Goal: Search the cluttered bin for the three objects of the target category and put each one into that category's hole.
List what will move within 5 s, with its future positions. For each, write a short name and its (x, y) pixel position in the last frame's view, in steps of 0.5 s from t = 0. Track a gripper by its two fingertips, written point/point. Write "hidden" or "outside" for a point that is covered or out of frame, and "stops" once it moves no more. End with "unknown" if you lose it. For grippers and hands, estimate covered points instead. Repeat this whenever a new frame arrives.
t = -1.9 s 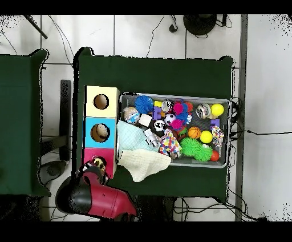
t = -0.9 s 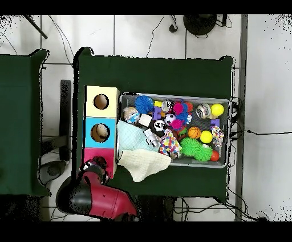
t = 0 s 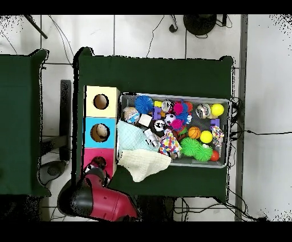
light blue cloth: (134, 138) (134, 138) (134, 138) (134, 138) (134, 138) (134, 138) (134, 138) (134, 138) (134, 137) (135, 133) (135, 128)
gripper: (104, 165)/(104, 165) (105, 170)/(105, 170) (110, 172)/(110, 172) (120, 156)/(126, 162) (129, 153)/(136, 160) (133, 154)/(140, 160) (133, 152)/(140, 157) (134, 146)/(141, 151) (134, 140)/(140, 146) (134, 135)/(141, 140) (139, 126)/(146, 131)

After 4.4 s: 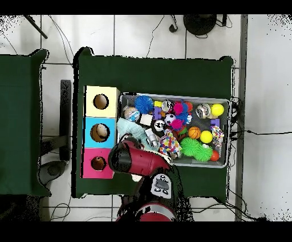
cream cloth: (143, 163) (142, 162) (140, 160) (139, 158) (140, 155) (147, 149) (153, 145) stops
light blue cloth: (135, 135) (135, 128) (136, 125) (140, 121) (149, 118) (162, 120) (173, 124) (178, 126) (182, 127) stops
blue spiky ball: (144, 105) (144, 105) (145, 104) (147, 104) (153, 106) (160, 106) stops
small soccer ball: (171, 120) (171, 120) (172, 119) (175, 120) (185, 120) (197, 116) (204, 114) (202, 112) stops
silver-topped can: (159, 126) (160, 125) (162, 123) (165, 123) (174, 123) (184, 120) (194, 122) (200, 124) (204, 123) stops
polka-dot pouch: (170, 143) (170, 143) (171, 142) (172, 143) (174, 143) hidden hidden (178, 153) stops
gripper: (133, 137)/(140, 142) (139, 127)/(145, 132) (141, 123)/(148, 128) (143, 120)/(150, 125) (153, 119)/(160, 124) (169, 120)/(177, 124) (184, 125)/(191, 130) (190, 127)/(198, 131) (202, 132)/(210, 136) (205, 137)/(213, 142) (201, 143)/(209, 147)

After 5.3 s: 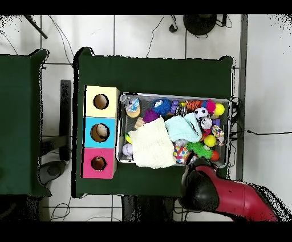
gripper: (196, 153)/(205, 159) (188, 156)/(197, 161) (166, 155)/(175, 158) (154, 154)/(163, 157) (151, 155)/(159, 158) (157, 160)/(166, 163) (161, 159)/(169, 162) (163, 157)/(171, 160) (168, 158)/(168, 158) (168, 155)/(168, 155) (171, 155)/(171, 155)

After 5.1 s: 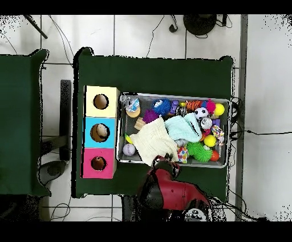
cream cloth: (155, 143) (156, 143) (159, 143) (161, 144) (160, 148) (152, 149) (144, 152) (142, 150) (143, 152) (142, 151) (142, 146)
gripper: (171, 155)/(171, 155) (173, 154)/(173, 154) (174, 152)/(174, 152) (172, 156)/(172, 156) (166, 161)/(166, 161) (157, 162)/(157, 162) (145, 166)/(145, 166) (143, 165)/(143, 165) (143, 166)/(143, 166) (142, 165)/(142, 165) (141, 160)/(141, 160)

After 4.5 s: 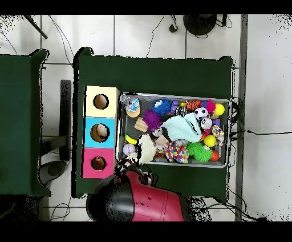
cream cloth: (142, 151) (142, 146) (142, 141) (141, 132) (138, 125) (137, 121) (139, 121) (140, 121) (139, 122) stops
gripper: (142, 165)/(142, 165) (141, 160)/(141, 160) (141, 154)/(141, 154) (141, 143)/(141, 143) (136, 134)/(136, 134) (132, 126)/(139, 130) (131, 124)/(140, 130) (132, 120)/(141, 125) (141, 115)/(150, 121) (141, 126)/(149, 130) (136, 134)/(145, 138)

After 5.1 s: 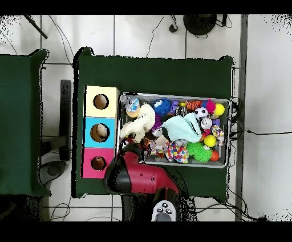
gripper: (136, 136)/(145, 140) (140, 144)/(148, 148) (145, 147)/(153, 150) (148, 148)/(156, 151) (155, 148)/(161, 151) (161, 152)/(161, 152) (159, 152)/(159, 152) (153, 151)/(153, 151) (140, 149)/(140, 149) (134, 148)/(134, 148) (138, 147)/(138, 147)

